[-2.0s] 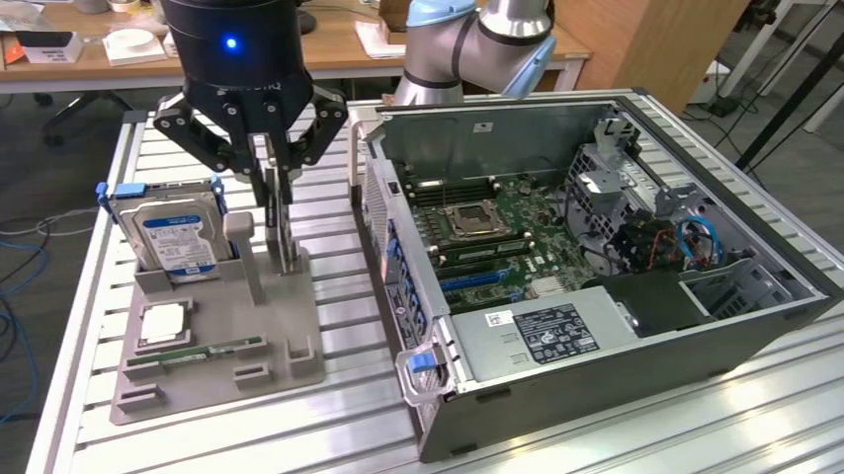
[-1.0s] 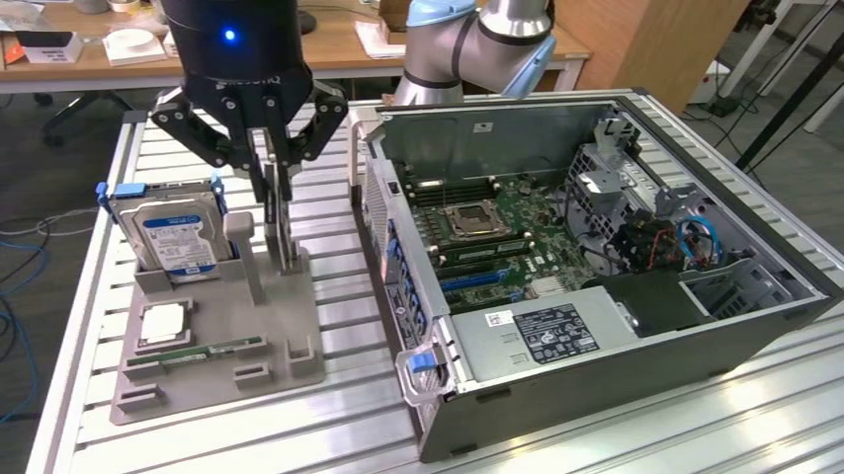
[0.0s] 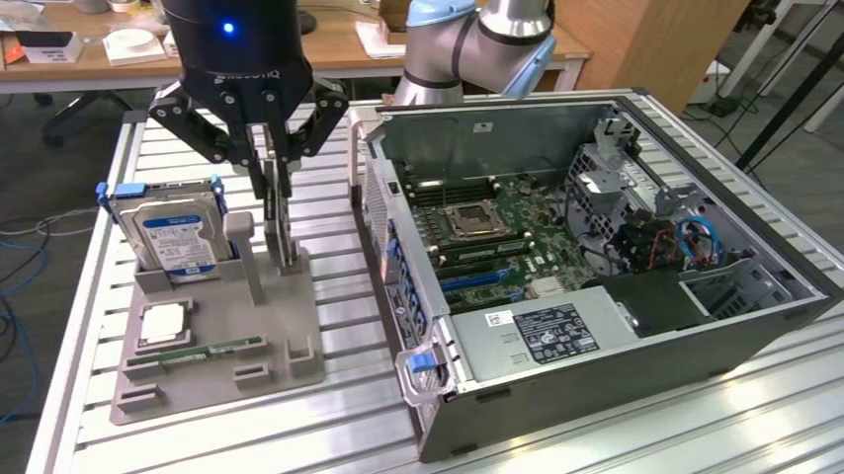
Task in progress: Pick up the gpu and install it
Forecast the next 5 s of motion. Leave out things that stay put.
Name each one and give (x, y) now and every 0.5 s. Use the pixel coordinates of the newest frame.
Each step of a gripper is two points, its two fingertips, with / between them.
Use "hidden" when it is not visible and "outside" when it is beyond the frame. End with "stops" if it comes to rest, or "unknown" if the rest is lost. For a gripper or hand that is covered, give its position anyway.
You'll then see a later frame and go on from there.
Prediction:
graphics card: (274, 201) (275, 201) (278, 201) (282, 200) (285, 199) (287, 199) (287, 199) (292, 198) (296, 197) stops
black two-finger gripper: (259, 199)/(286, 196) (259, 199)/(287, 196) (262, 198)/(290, 196) (266, 198)/(293, 195) (270, 198)/(297, 195) (272, 198)/(299, 195) (273, 198)/(301, 195) (277, 197)/(305, 194) (282, 196)/(310, 193) (287, 195)/(315, 192) (289, 195)/(316, 192)

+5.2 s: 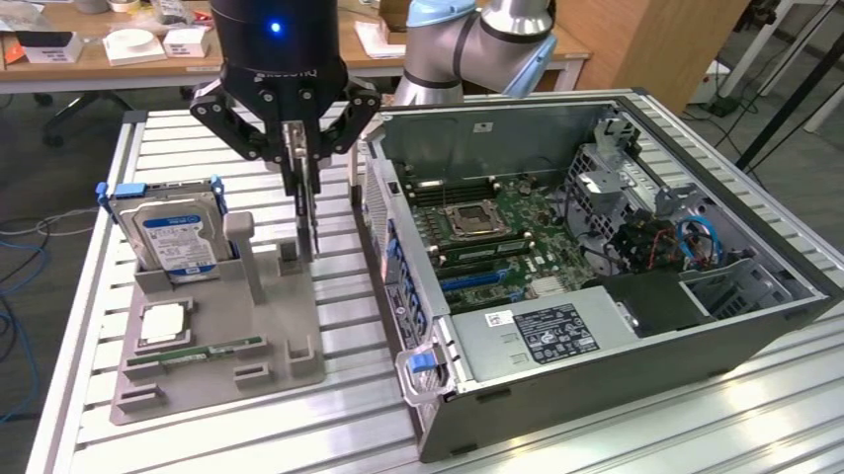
graphics card: (303, 196) (306, 195) (308, 195) (309, 195) (310, 195) (312, 194) (315, 193) (317, 193) (320, 193) stops
black two-finger gripper: (290, 195)/(316, 192) (292, 195)/(318, 192) (293, 195)/(320, 192) (294, 194)/(321, 192) (295, 194)/(323, 192) (298, 194)/(326, 191) (301, 193)/(328, 191) (303, 193)/(331, 191) (306, 193)/(333, 191) stops

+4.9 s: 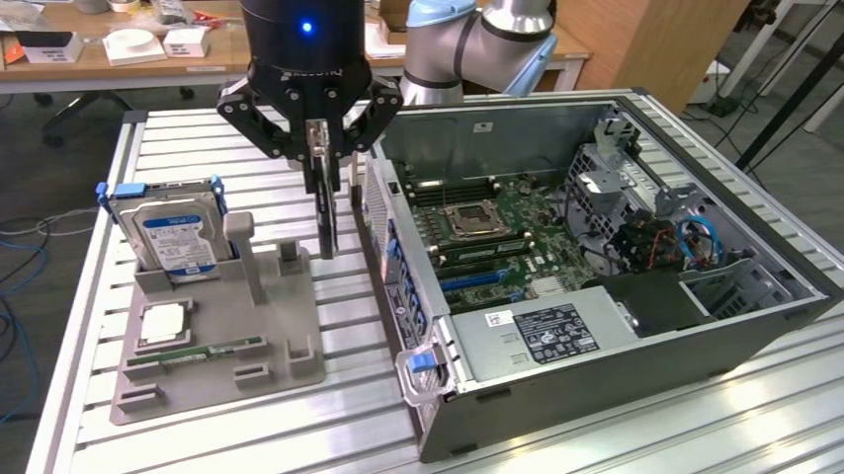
graphics card: (324, 192) (326, 192) (330, 192) (334, 191) (334, 189) (334, 187) (334, 184) stops
black two-finger gripper: (310, 192)/(336, 191) (312, 192)/(338, 190) (315, 192)/(341, 190) (319, 191)/(346, 190) (319, 190)/(346, 188) (319, 189)/(346, 186) (319, 185)/(346, 183) stops

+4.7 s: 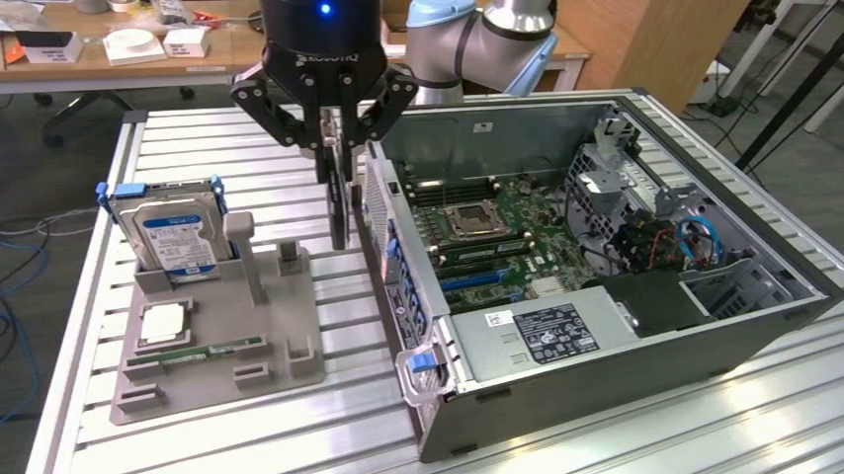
graphics card: (336, 182) (339, 182) (341, 181) (344, 181) (347, 180) (350, 180) stops
black two-finger gripper: (322, 183)/(348, 180) (324, 182)/(351, 180) (327, 182)/(353, 180) (329, 182)/(356, 179) (332, 182)/(358, 179) (334, 182)/(360, 179) stops

